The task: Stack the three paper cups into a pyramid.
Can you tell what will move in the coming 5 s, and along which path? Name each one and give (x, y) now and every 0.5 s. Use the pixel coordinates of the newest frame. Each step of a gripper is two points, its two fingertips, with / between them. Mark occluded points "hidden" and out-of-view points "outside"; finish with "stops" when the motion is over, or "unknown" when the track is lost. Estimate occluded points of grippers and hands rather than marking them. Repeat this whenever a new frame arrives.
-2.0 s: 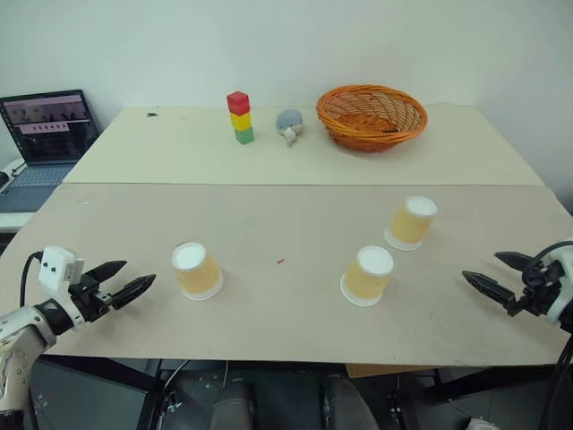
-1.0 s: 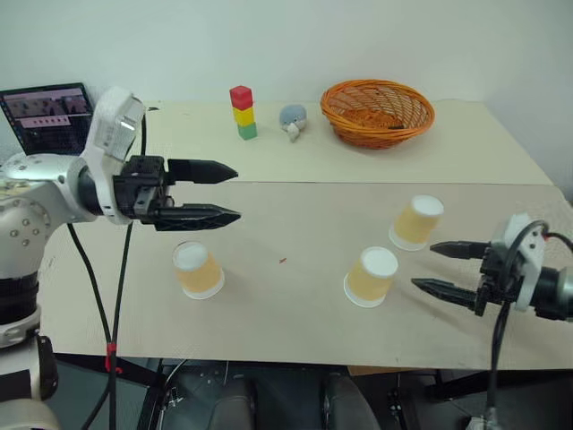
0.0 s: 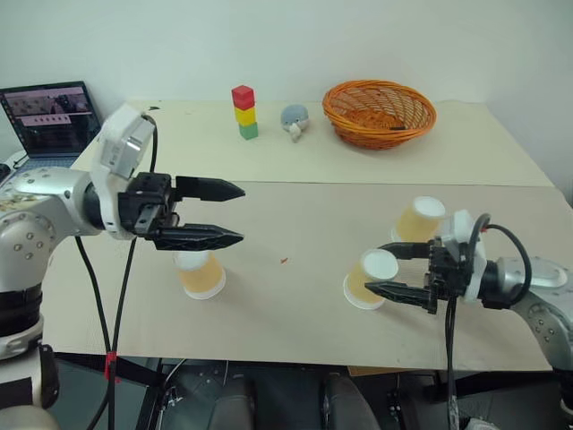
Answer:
tan paper cup: (370, 277) (364, 268) (288, 231) (278, 238) (280, 242) (282, 245) stops
left gripper: (245, 193)/(244, 237) (242, 192)/(244, 236) (214, 205)/(223, 244) (215, 202)/(227, 243) (229, 200)/(237, 240) (243, 198)/(247, 237) (257, 196)/(257, 235) (258, 193)/(258, 231) (254, 190)/(256, 229) stops
right gripper: (374, 249)/(364, 285) (372, 245)/(361, 271) (297, 204)/(288, 235) (283, 214)/(276, 241) (358, 189)/(345, 217) (434, 164)/(414, 192) (475, 201)/(445, 219) (460, 209)/(431, 225) (449, 215)/(421, 232) (444, 204)/(417, 220) (433, 195)/(409, 211)

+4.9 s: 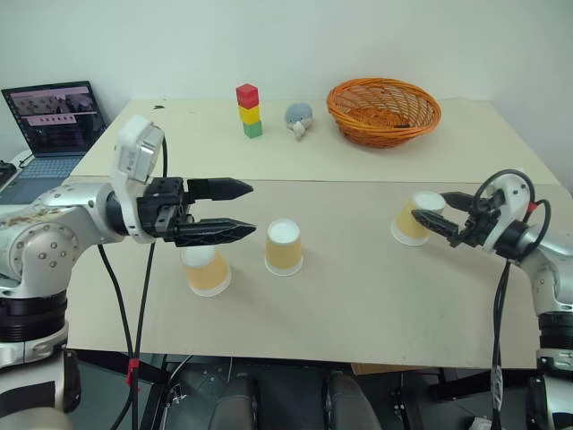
tan paper cup: (417, 219) (406, 217) (365, 240) (335, 246) (326, 246) (324, 246) (322, 246) (328, 245) (333, 245) stops
tan paper cup: (206, 268) (206, 268) (206, 268) (206, 268) (205, 268) (203, 269) (202, 270) (209, 265) (214, 262) (214, 262) (222, 244)
left gripper: (253, 189)/(257, 228) (247, 191)/(252, 229) (247, 194)/(251, 231) (245, 192)/(251, 230) (243, 190)/(250, 228) (241, 187)/(249, 225) (204, 198)/(222, 218) (170, 235)/(197, 247) (178, 250)/(205, 266) (197, 240)/(225, 258) (211, 219)/(240, 235)
right gripper: (436, 195)/(411, 211) (422, 193)/(401, 209) (373, 213)/(361, 237) (339, 218)/(329, 245) (342, 217)/(334, 245) (361, 216)/(355, 245) (388, 226)/(380, 257) (396, 234)/(385, 267) (395, 232)/(383, 265) (399, 231)/(387, 264) (404, 230)/(389, 263)

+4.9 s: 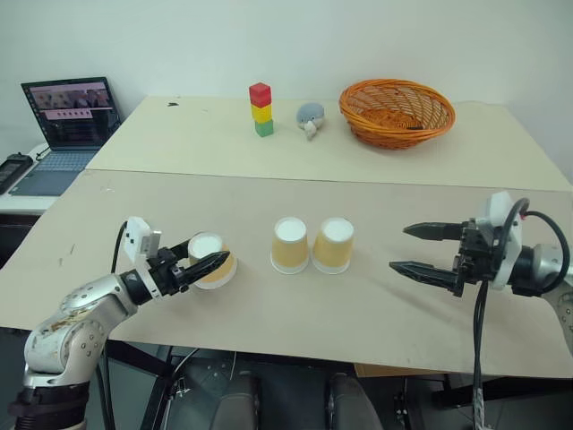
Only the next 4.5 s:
tan paper cup: (212, 261) (250, 199) (285, 169) (308, 195) (315, 206) (321, 210) stops
left gripper: (201, 236)/(230, 252) (239, 171)/(267, 189) (279, 139)/(302, 159) (310, 169)/(325, 191) (321, 180)/(334, 204) (320, 174)/(334, 201) (258, 134)/(277, 147) (198, 107)/(222, 105) (187, 167)/(214, 160) (187, 211)/(217, 208)
right gripper: (403, 230)/(389, 263) (406, 229)/(391, 262) (411, 228)/(395, 262) (418, 231)/(401, 264) (419, 231)/(402, 264) (421, 230)/(403, 263) (429, 229)/(409, 259) (443, 225)/(418, 251) (472, 225)/(435, 235) (496, 225)/(454, 225)

